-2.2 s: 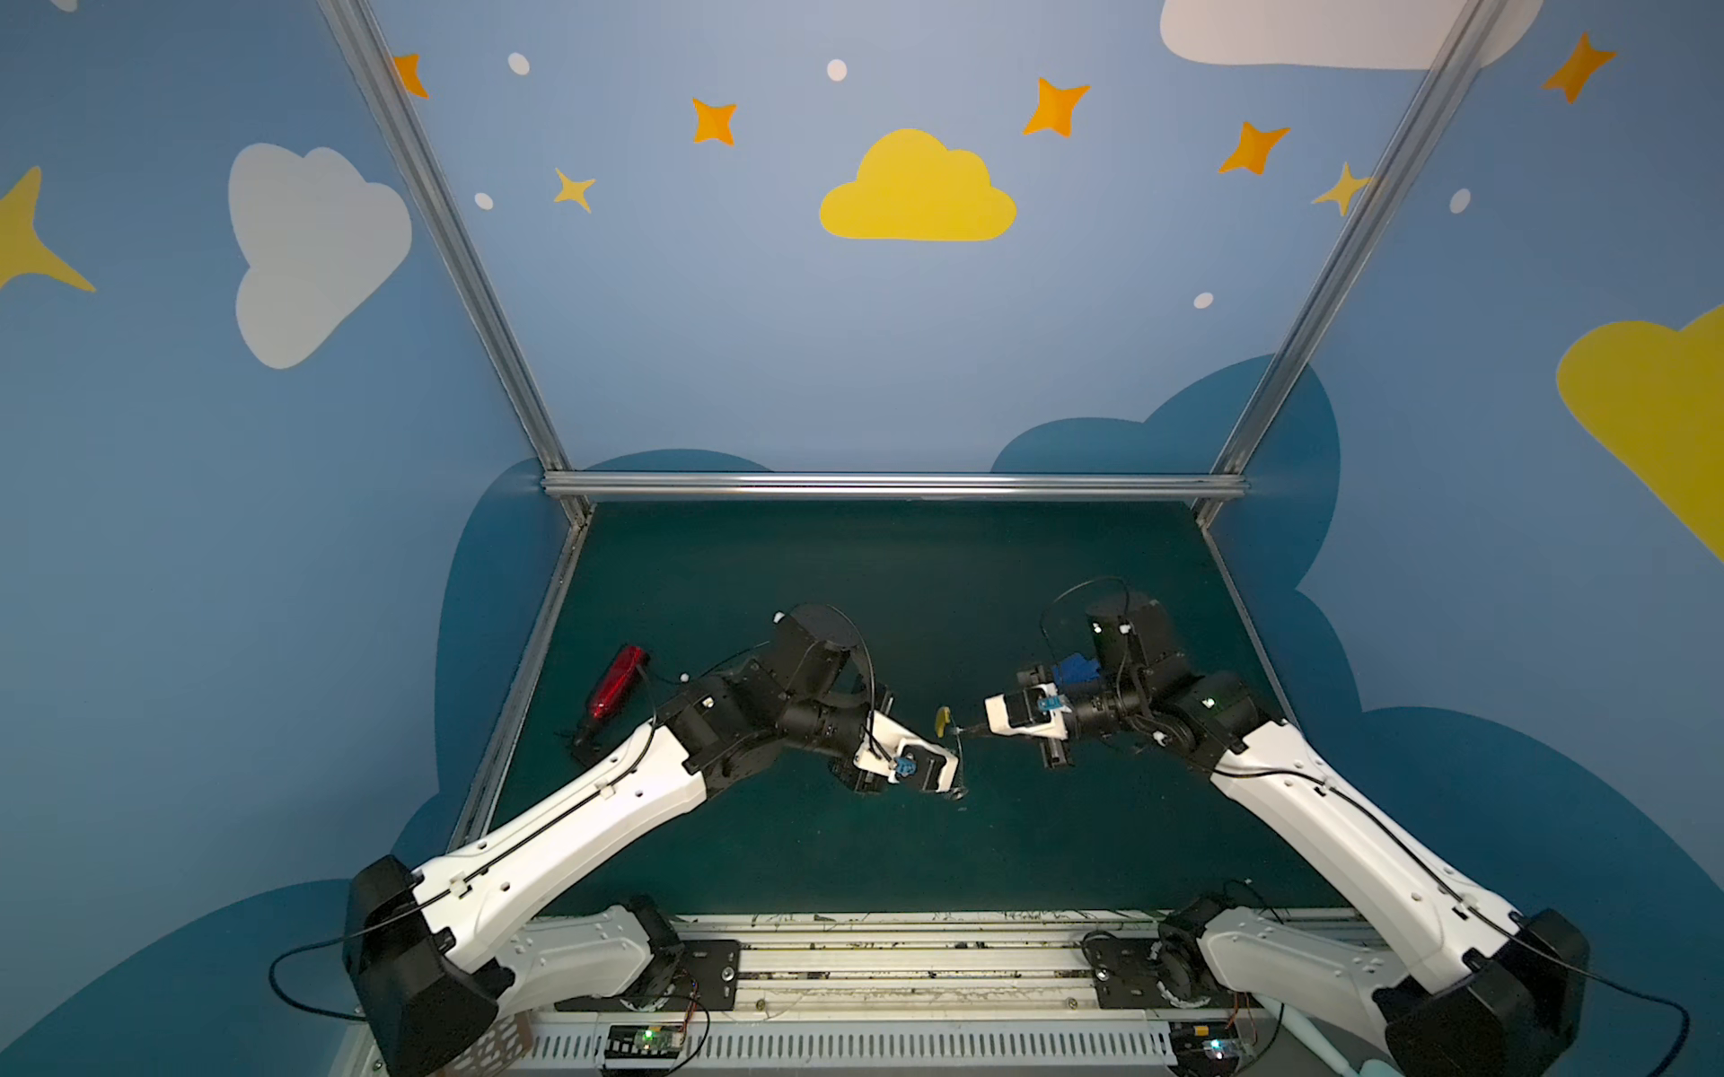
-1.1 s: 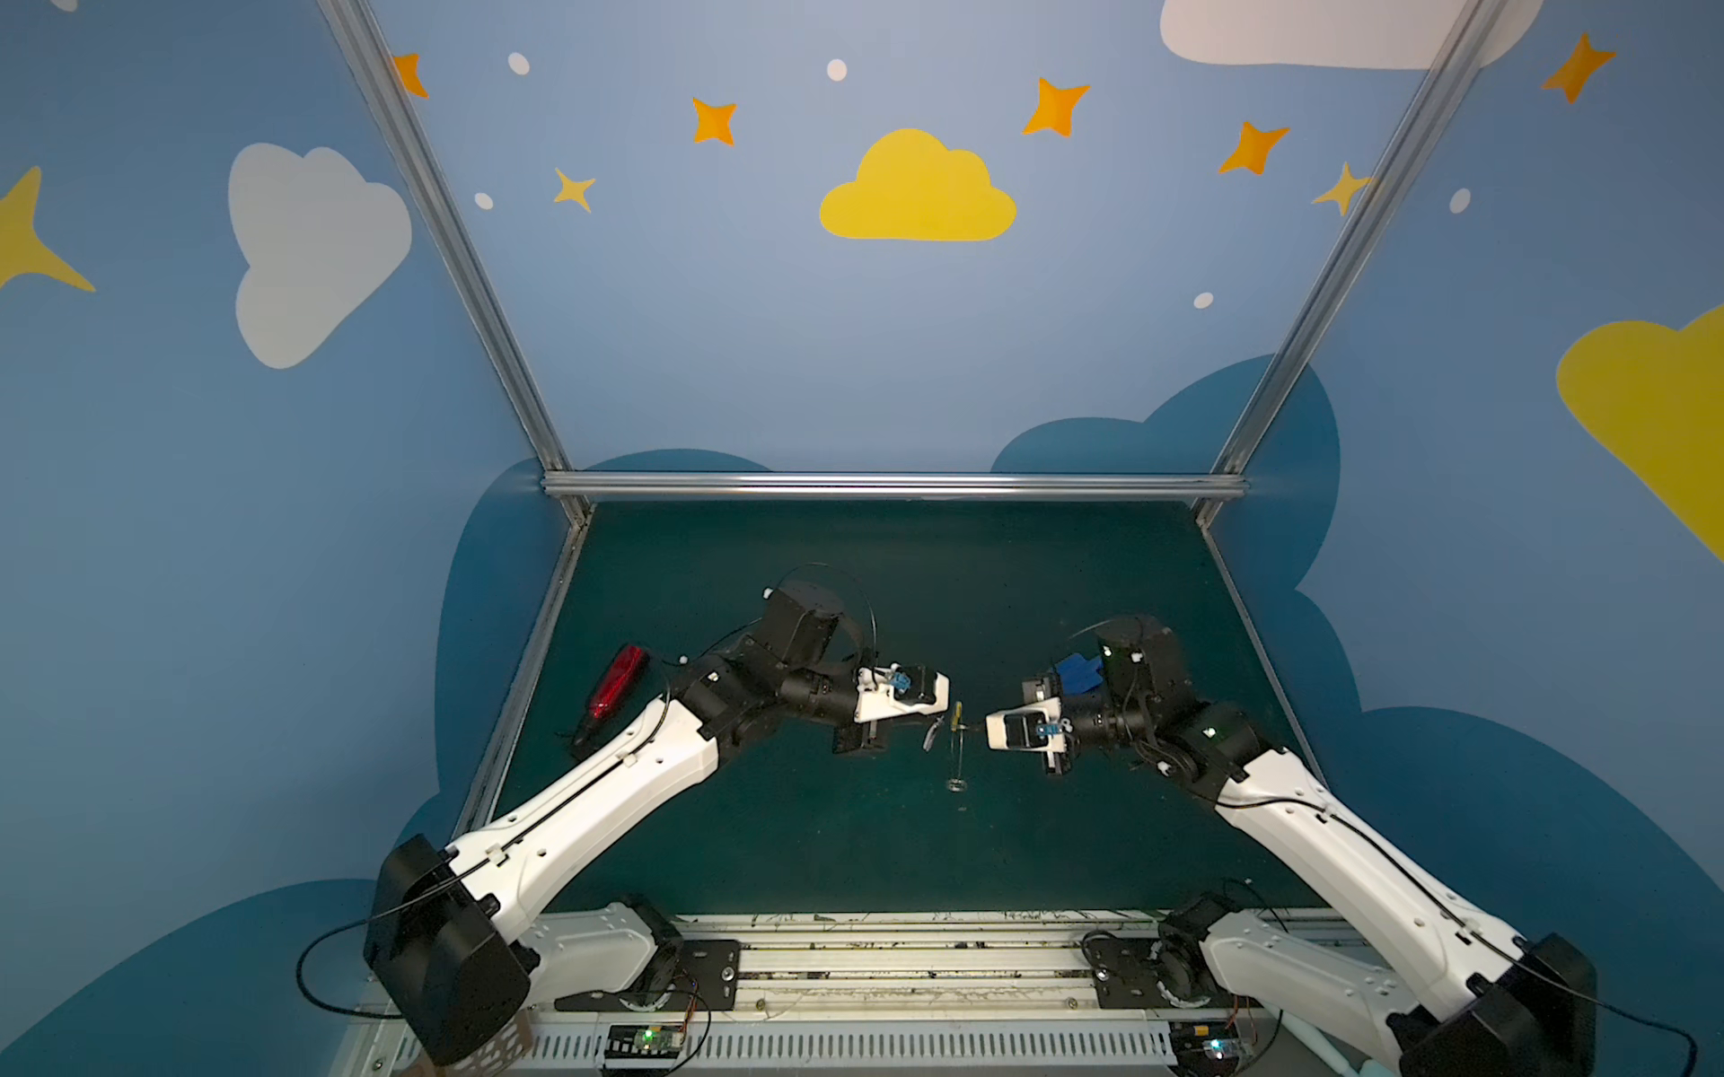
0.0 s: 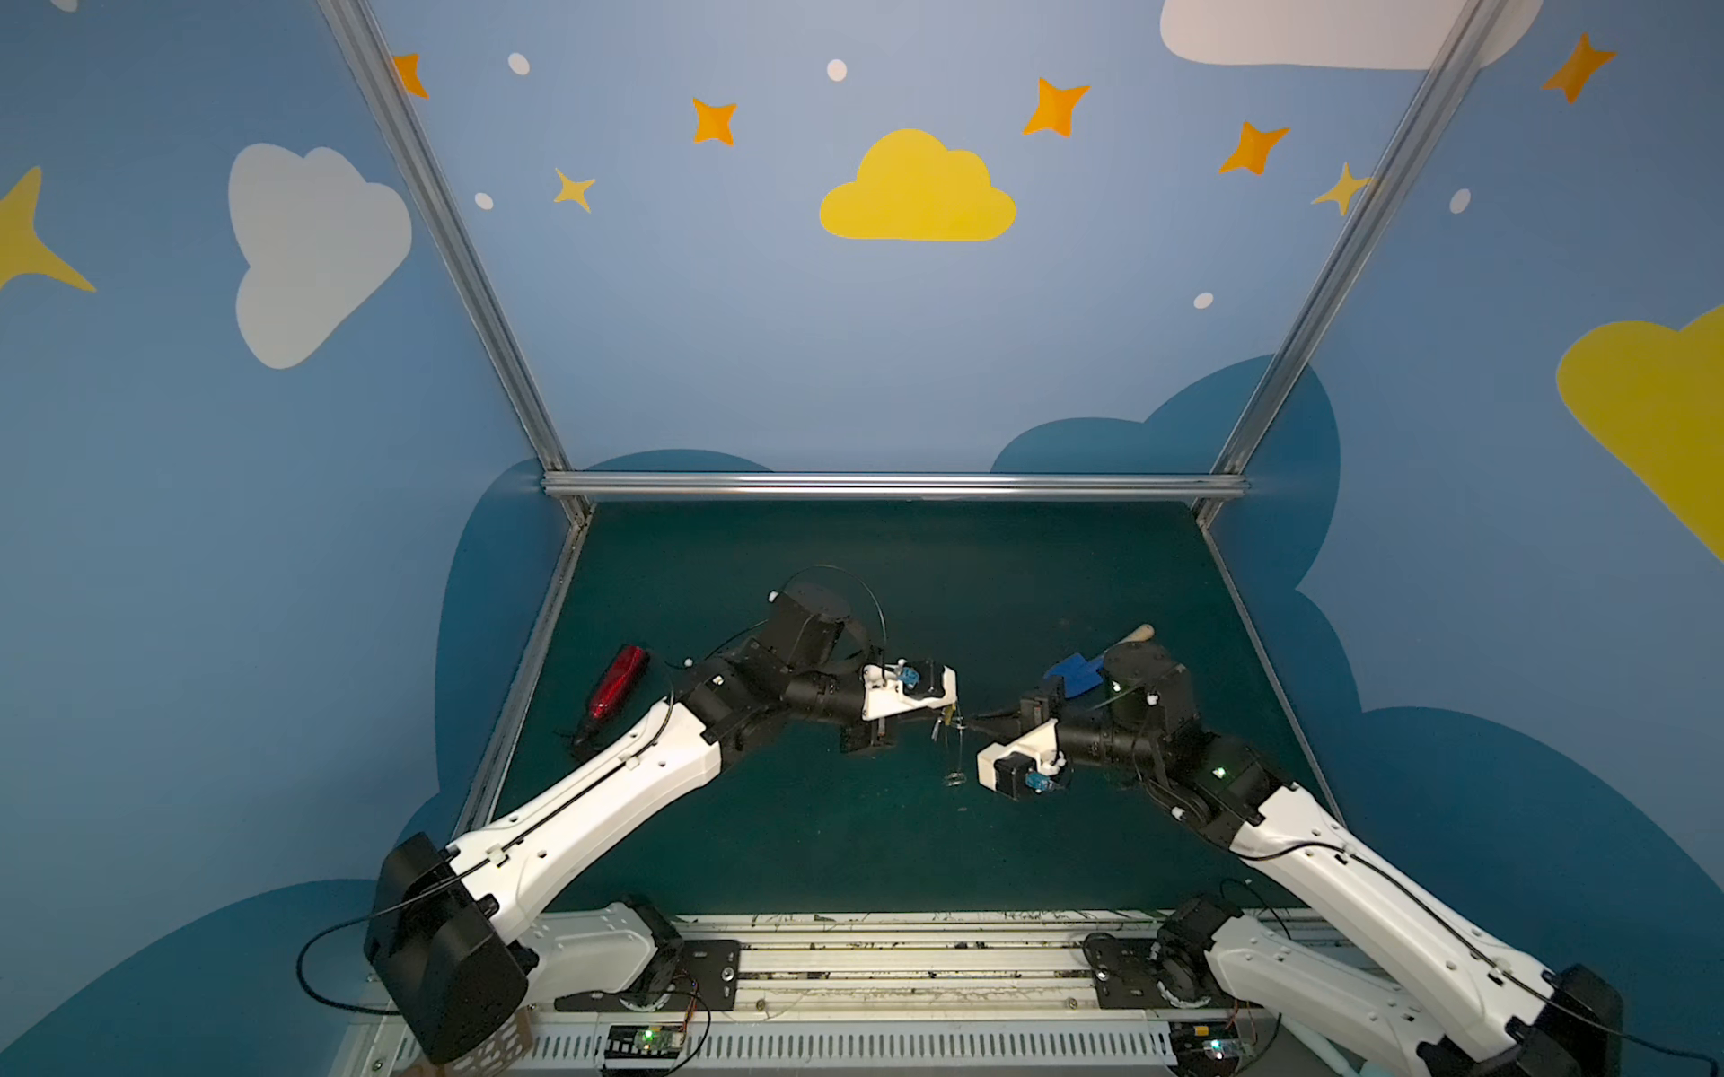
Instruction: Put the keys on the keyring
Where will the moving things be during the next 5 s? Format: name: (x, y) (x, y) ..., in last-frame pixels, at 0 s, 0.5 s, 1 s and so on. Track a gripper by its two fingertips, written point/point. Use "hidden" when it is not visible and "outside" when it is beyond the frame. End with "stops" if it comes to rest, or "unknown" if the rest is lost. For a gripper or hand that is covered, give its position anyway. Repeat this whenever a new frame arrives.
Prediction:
metal keyring with yellow sleeve: (956, 743) (963, 737) (977, 740) (987, 753) (1000, 759) stops
left gripper: (945, 708)/(945, 716) (938, 711)/(937, 718) (916, 723)/(909, 728) (920, 728)/(912, 730) (927, 724)/(919, 727) stops
right gripper: (964, 719)/(964, 727) (968, 718)/(968, 726) (982, 726)/(982, 734) (995, 737)/(995, 745) stops

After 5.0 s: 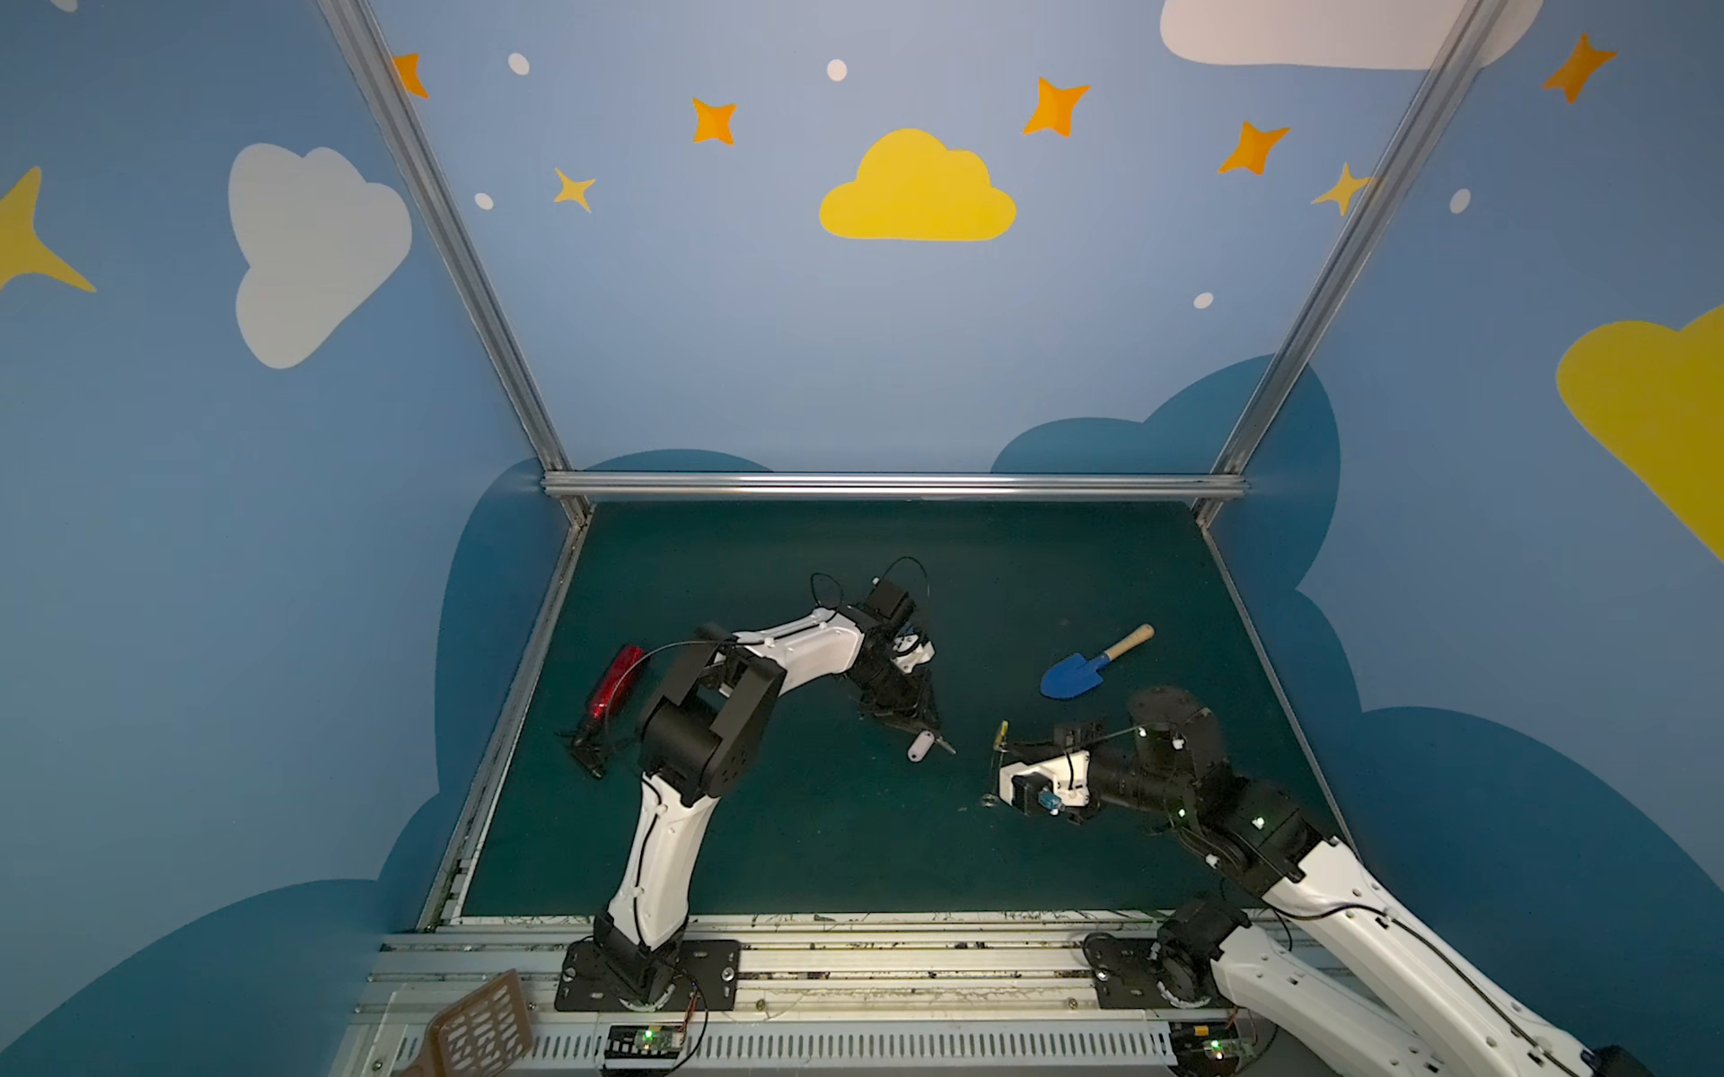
metal keyring with yellow sleeve: (999, 762) (998, 764) (997, 765) (997, 762) (990, 762) (970, 760) (958, 763) stops
right gripper: (1005, 746)/(1005, 754) (1003, 747)/(1003, 756) (1001, 749)/(1001, 757) (999, 746)/(999, 754) (990, 746)/(990, 754) (976, 740)/(976, 748) (966, 742)/(966, 748) stops

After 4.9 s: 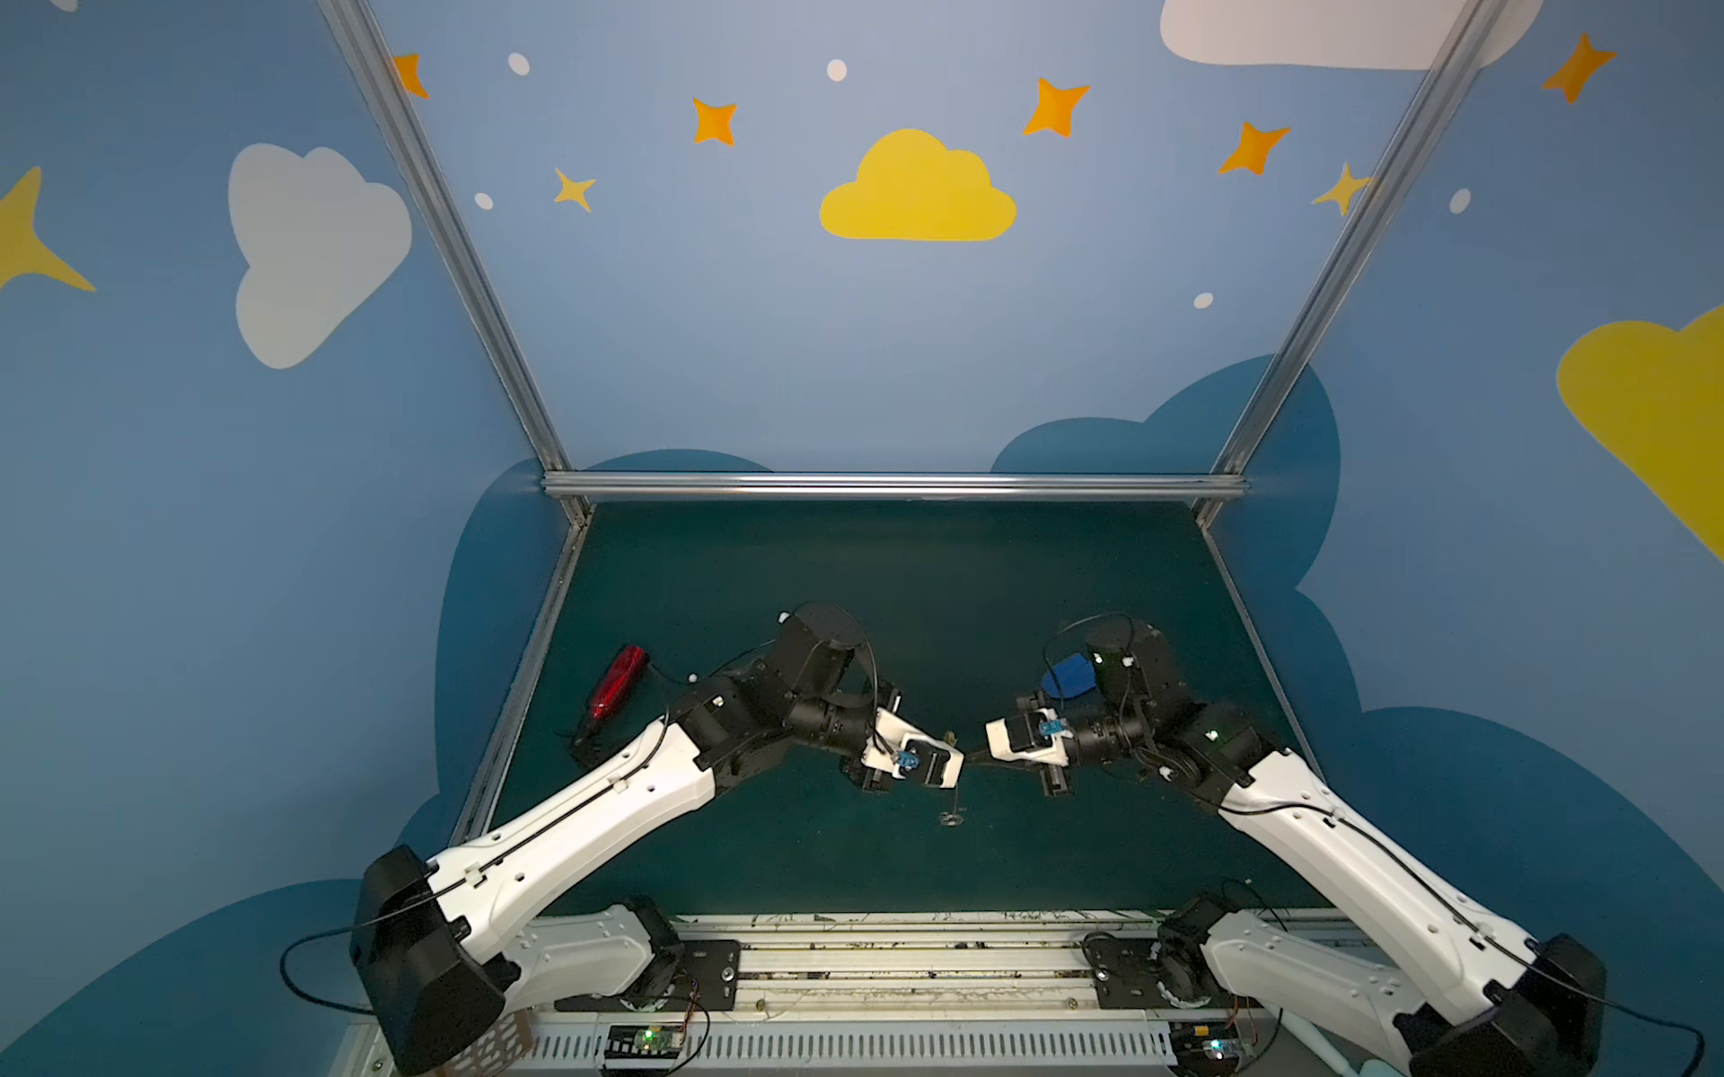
right gripper: (962, 751)/(962, 759) (962, 751)/(962, 759) (962, 754)/(962, 762) (962, 751)/(962, 759) (963, 746)/(963, 754) (964, 741)/(964, 749) (964, 735)/(964, 743) (964, 726)/(964, 735) (964, 716)/(964, 724) stops

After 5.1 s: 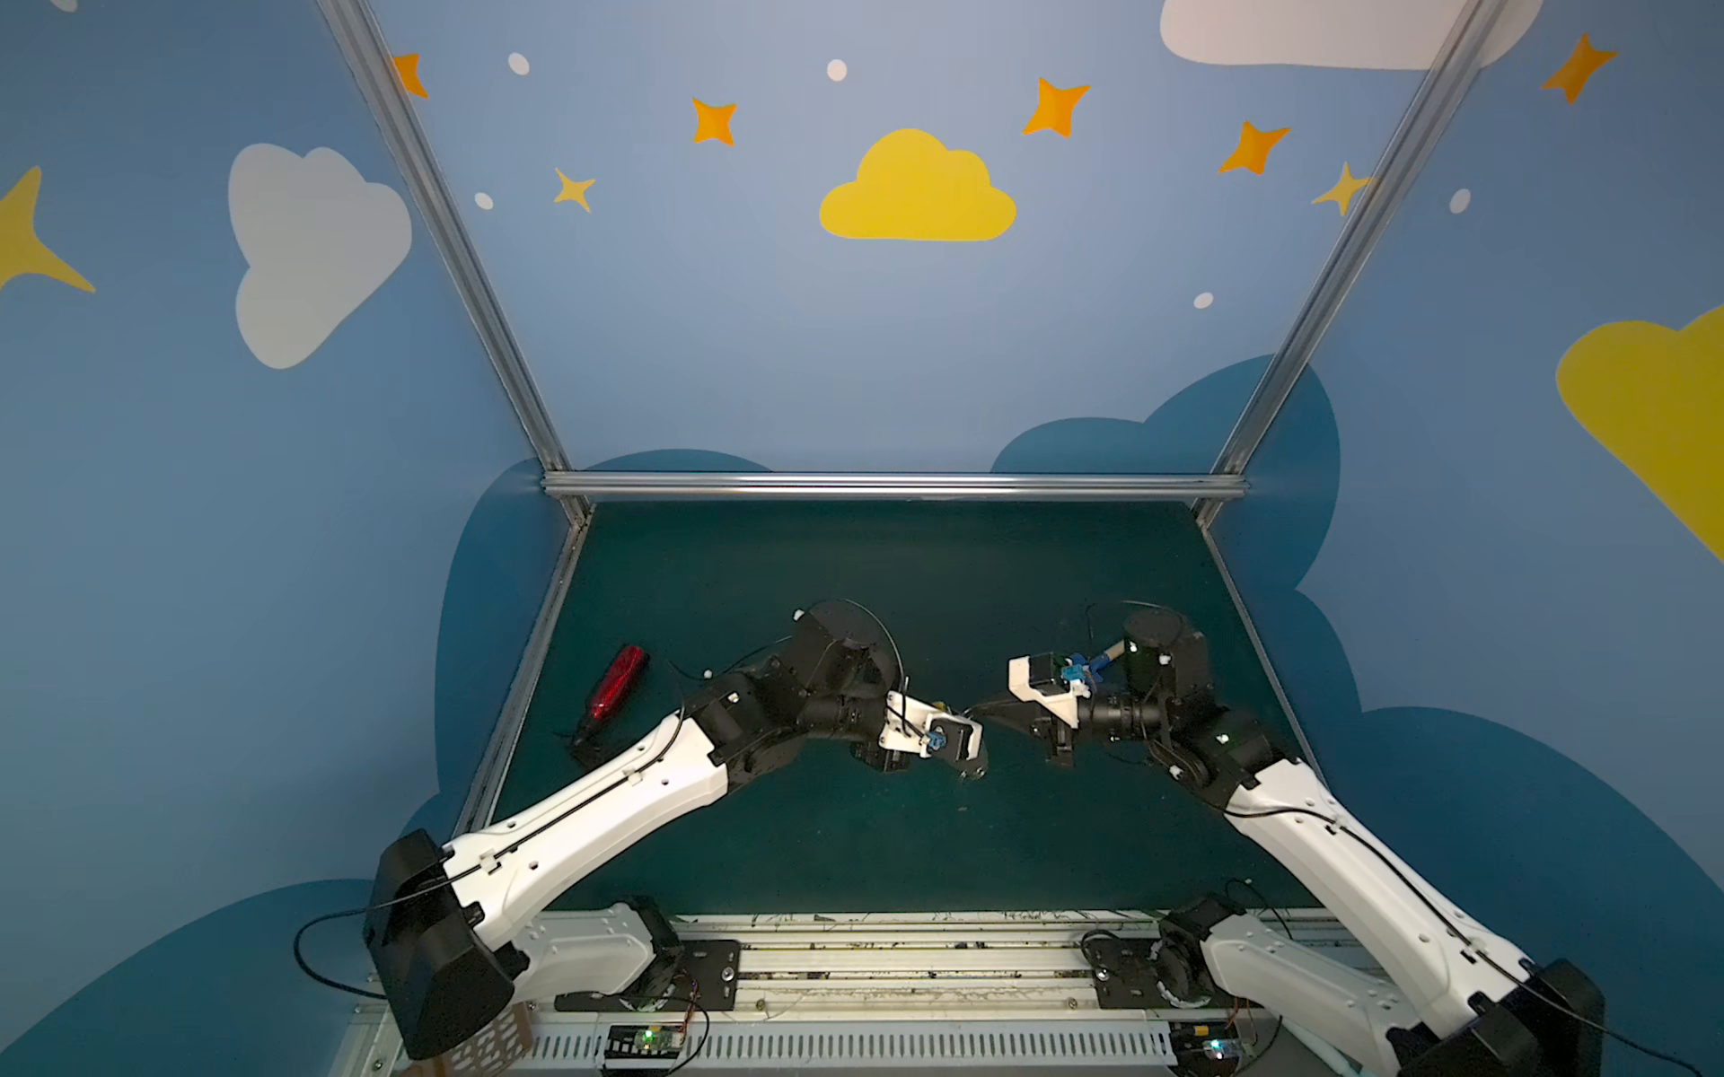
metal keyring with yellow sleeve: (956, 746) (921, 762) (921, 781) (928, 778) (929, 774) (923, 771) (920, 760) (918, 750) (931, 729) (937, 712) (937, 704)
key with lilac tag: hidden (919, 746) (919, 759) (928, 749) (930, 745) (926, 743) (920, 744) (913, 746) hidden hidden (935, 687)
left gripper: (945, 740)/(943, 749) (929, 738)/(929, 746) (924, 740)/(924, 749) (935, 733)/(935, 741) (940, 730)/(940, 738) (940, 730)/(940, 738) (937, 730)/(937, 738) (939, 726)/(939, 734) (945, 706)/(945, 715) (941, 687)/(941, 695) (932, 669)/(932, 677)
right gripper: (967, 708)/(967, 716) (980, 692)/(983, 705) (967, 705)/(973, 730) (961, 718)/(964, 740) (951, 729)/(954, 745) (940, 738)/(942, 749) (938, 739)/(941, 747) (944, 729)/(947, 737) (953, 698)/(953, 706) (954, 673)/(954, 681) (949, 662)/(949, 670)

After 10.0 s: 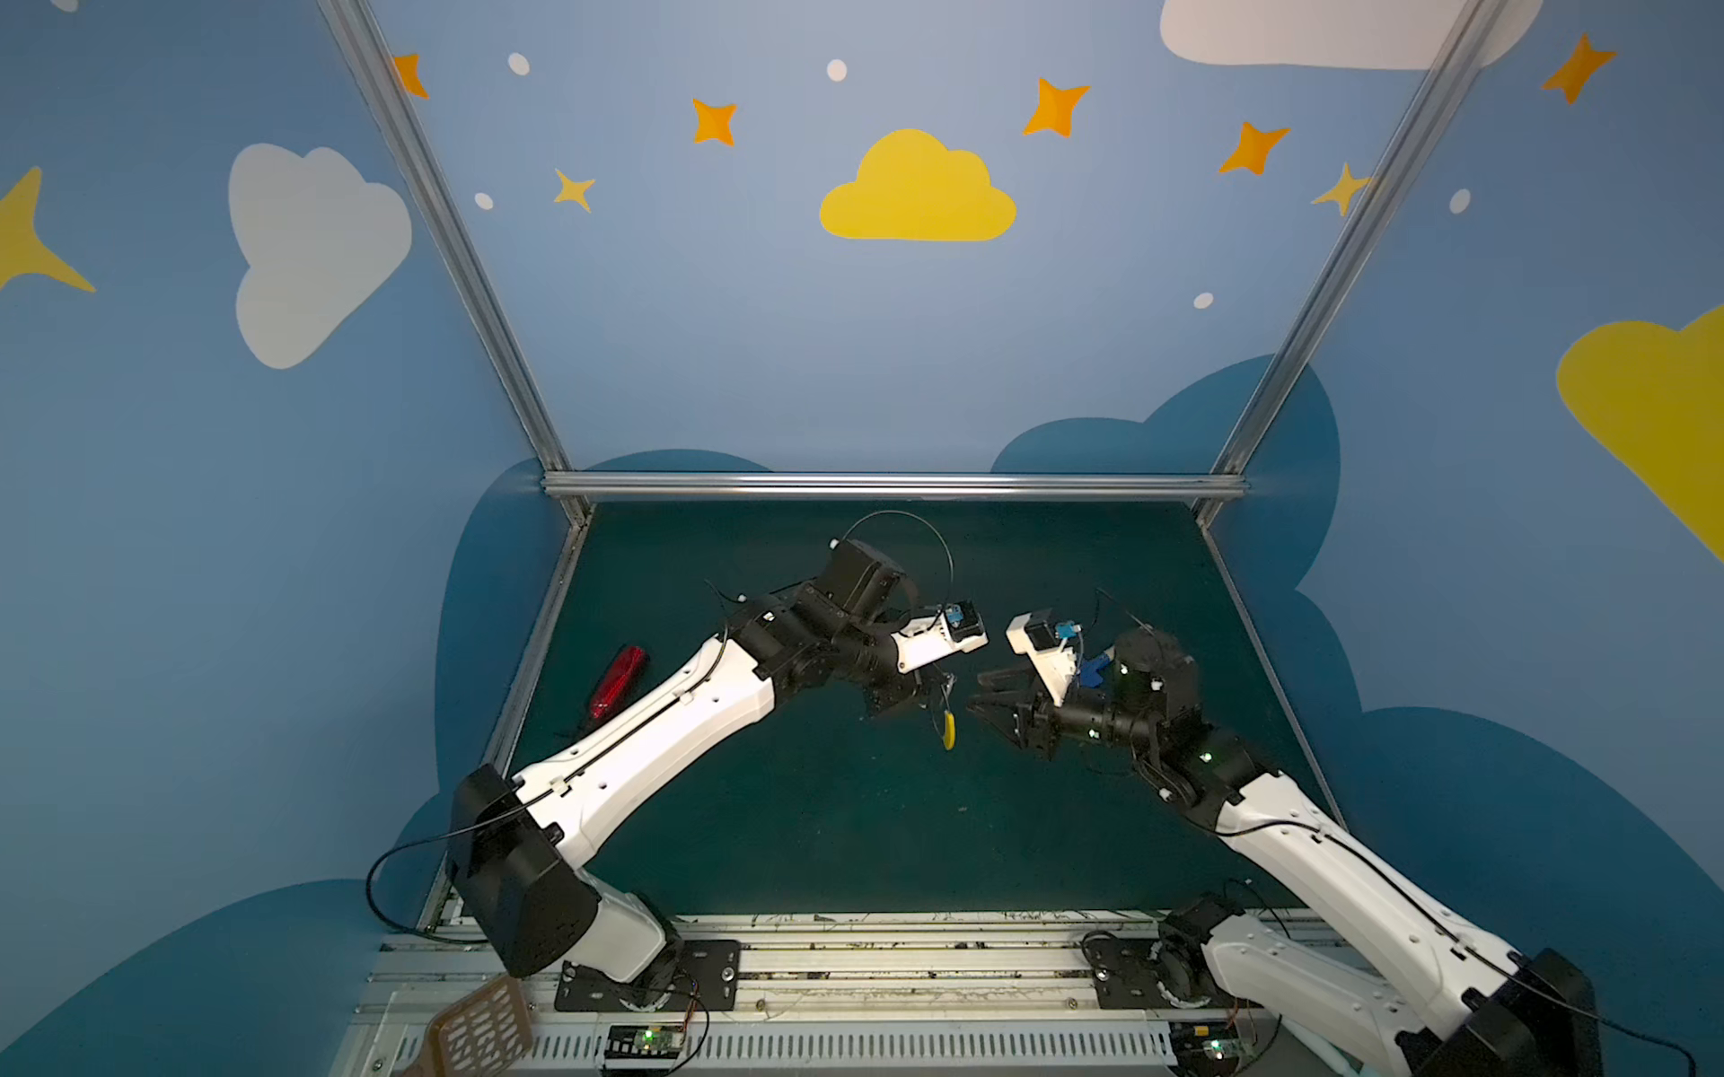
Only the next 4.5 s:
metal keyring with yellow sleeve: (943, 714) (951, 731) (941, 735) (940, 734) (959, 733) (958, 739) (950, 736) (953, 742) stops
key with lilac tag: (948, 689) (954, 697) (952, 699) (952, 705) (964, 714) (961, 713) (961, 714) (964, 718) stops

